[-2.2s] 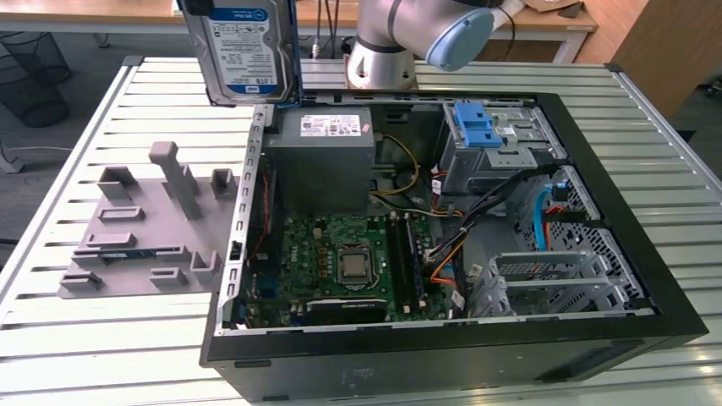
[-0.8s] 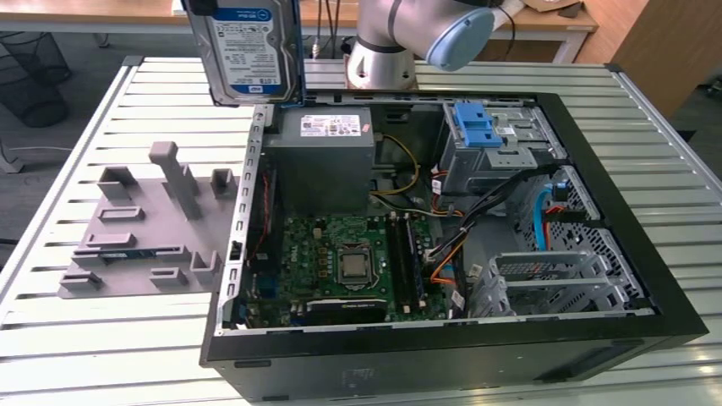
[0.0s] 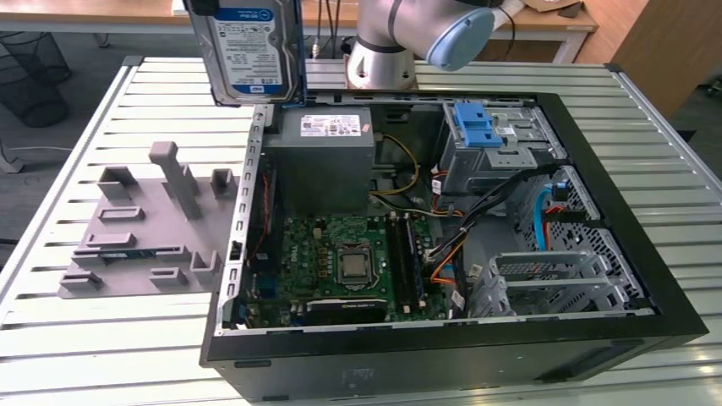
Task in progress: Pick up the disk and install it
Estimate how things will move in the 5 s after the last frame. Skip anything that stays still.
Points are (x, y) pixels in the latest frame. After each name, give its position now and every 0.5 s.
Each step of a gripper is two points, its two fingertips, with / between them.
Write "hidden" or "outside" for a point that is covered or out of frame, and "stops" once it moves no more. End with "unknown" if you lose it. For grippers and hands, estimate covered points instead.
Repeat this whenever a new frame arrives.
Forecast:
hard disk in blue caddy: (247, 39) (248, 39) (249, 39) (251, 39) (252, 39) (254, 39) (256, 39) (259, 39) (262, 39) stops
black robot gripper: (206, 14)/(210, 8) (208, 14)/(211, 8) (209, 14)/(212, 8) (210, 14)/(214, 8) (212, 14)/(215, 8) (213, 14)/(217, 8) (216, 14)/(219, 8) (219, 14)/(223, 8) (223, 15)/(226, 9) stops

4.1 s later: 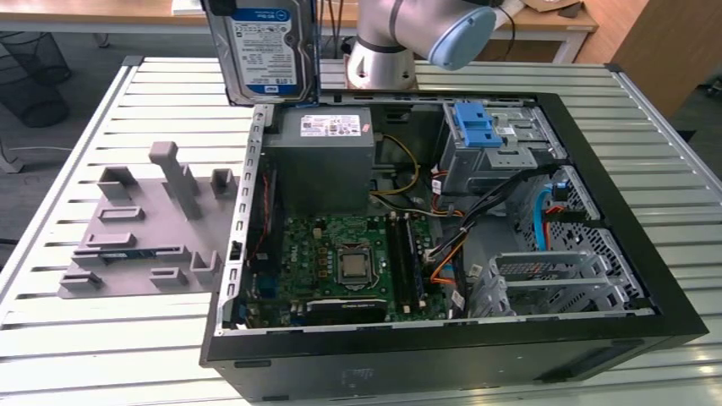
hard disk in blue caddy: (263, 39) (264, 40) (266, 41) (267, 41) (269, 42) (269, 45) (268, 48) (268, 51) (273, 50) (279, 50) (284, 50)
black robot gripper: (223, 15)/(227, 9) (225, 15)/(229, 9) (227, 15)/(230, 10) (229, 16)/(232, 10) (230, 16)/(233, 11) (229, 19)/(233, 13) (228, 23)/(232, 17) (229, 26)/(232, 20) (233, 26)/(237, 20) (239, 26)/(242, 20) (245, 26)/(247, 20)

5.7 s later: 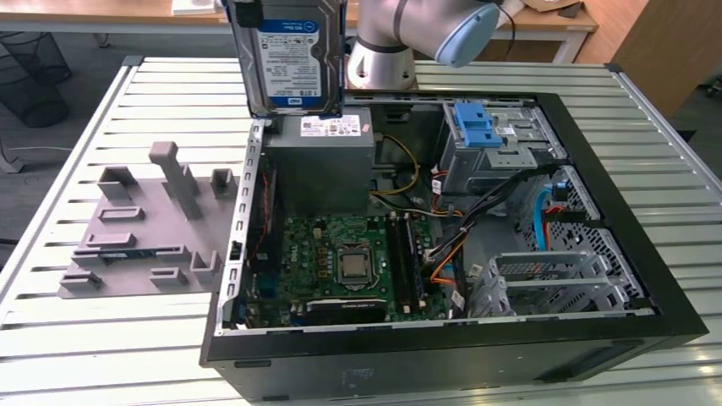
hard disk in blue caddy: (290, 50) (291, 50) (293, 50) (297, 50) (303, 50) (309, 50) (316, 50) (321, 50) (327, 50) stops
black robot gripper: (250, 26)/(253, 20) (251, 26)/(254, 20) (254, 26)/(256, 20) (258, 26)/(261, 20) (265, 26)/(267, 20) (272, 26)/(274, 20) (279, 26)/(281, 20) (285, 26)/(287, 20) (291, 26)/(292, 20) stops

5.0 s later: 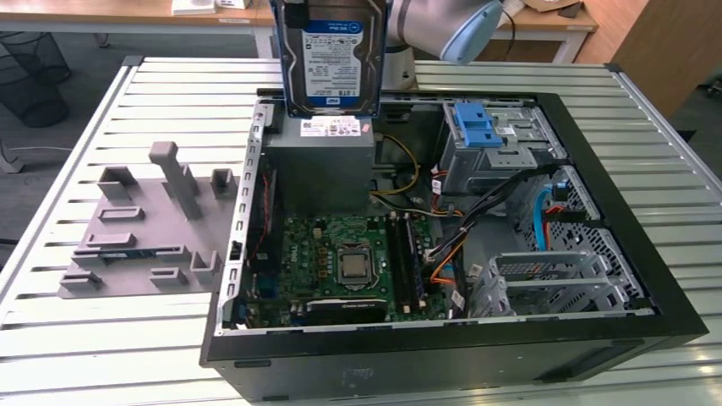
hard disk in blue caddy: (333, 50) (333, 50) (333, 51) (333, 52) (333, 53) (333, 53) (335, 53) (341, 53) (346, 53) (352, 53) (357, 53)
black robot gripper: (297, 26)/(298, 20) (297, 27)/(298, 21) (297, 27)/(298, 22) (297, 28)/(298, 23) (297, 29)/(298, 24) (297, 29)/(298, 24) (299, 29)/(300, 24) (305, 29)/(306, 24) (311, 29)/(312, 24) (317, 29)/(318, 24) (322, 29)/(323, 24)

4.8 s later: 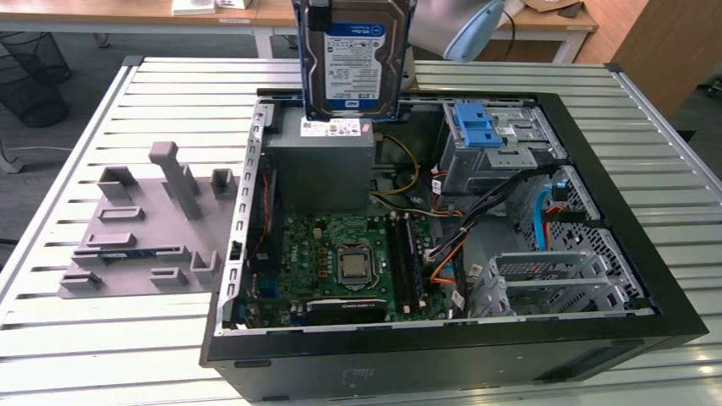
hard disk in blue caddy: (355, 53) (359, 53) (364, 53) (364, 55) (365, 58) (365, 62) (365, 67) (372, 68) (379, 69) (386, 71) (390, 73)
black robot gripper: (320, 29)/(322, 24) (325, 29)/(326, 24) (330, 29)/(331, 24) (331, 32)/(332, 26) (331, 35)/(332, 29) (331, 39)/(332, 33) (331, 43)/(332, 37) (338, 44)/(339, 39) (345, 46)/(346, 40) (352, 47)/(353, 41) (356, 50)/(356, 44)

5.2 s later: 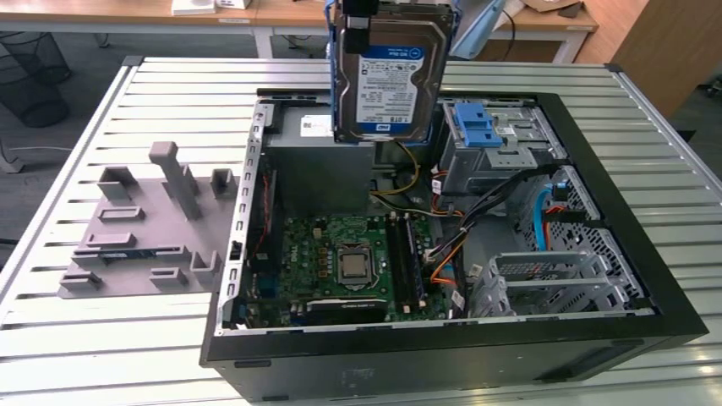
hard disk in blue caddy: (390, 74) (392, 82) (393, 83) (393, 81) (394, 82) (395, 86) (396, 88) (396, 89) (396, 91) (397, 94) (398, 99)
black robot gripper: (357, 52)/(357, 46) (358, 59)/(358, 53) (359, 62)/(359, 56) (360, 61)/(360, 55) (360, 63)/(360, 58) (361, 67)/(361, 60) (361, 69)/(361, 62) (362, 70)/(362, 63) (362, 72)/(362, 65) (362, 74)/(362, 68) (363, 79)/(363, 73)

